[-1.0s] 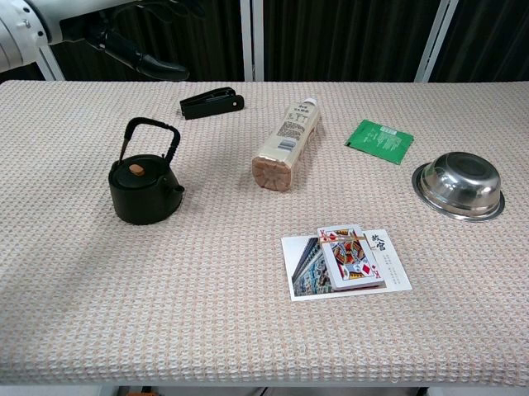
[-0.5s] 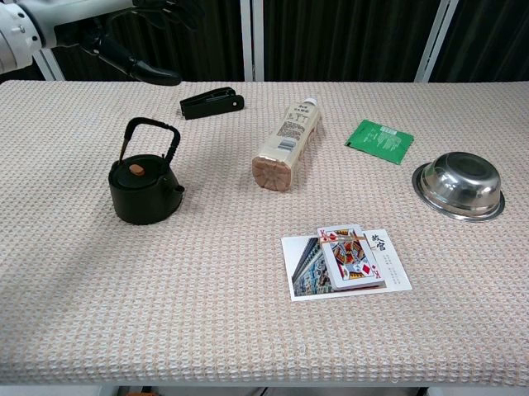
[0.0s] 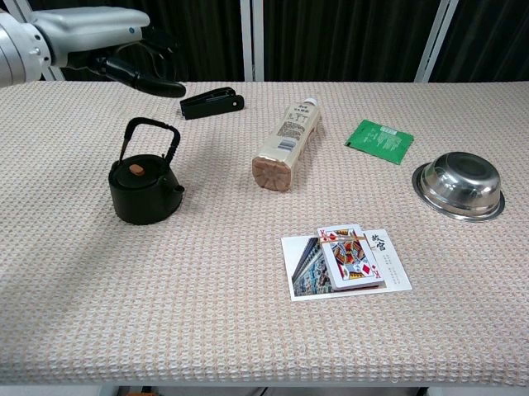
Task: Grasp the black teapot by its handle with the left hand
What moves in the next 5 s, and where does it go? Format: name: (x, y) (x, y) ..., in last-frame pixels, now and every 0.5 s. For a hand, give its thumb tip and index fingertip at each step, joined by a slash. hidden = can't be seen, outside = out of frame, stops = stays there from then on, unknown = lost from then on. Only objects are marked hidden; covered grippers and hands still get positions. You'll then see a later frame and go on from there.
black teapot: (146, 176) (146, 176) (146, 176) (145, 177) (145, 177) (145, 177) (145, 177) (137, 174) (142, 159) (152, 144) (138, 134)
left robot hand: (184, 92)/(182, 79) (191, 130)/(178, 121) (188, 149)/(157, 144) (190, 147)/(146, 153) (181, 142)/(136, 148) (172, 155)/(107, 155) (162, 153)/(86, 146) (161, 155)/(99, 131) (173, 145)/(116, 110) (183, 121)/(124, 96) (171, 122)/(123, 95)

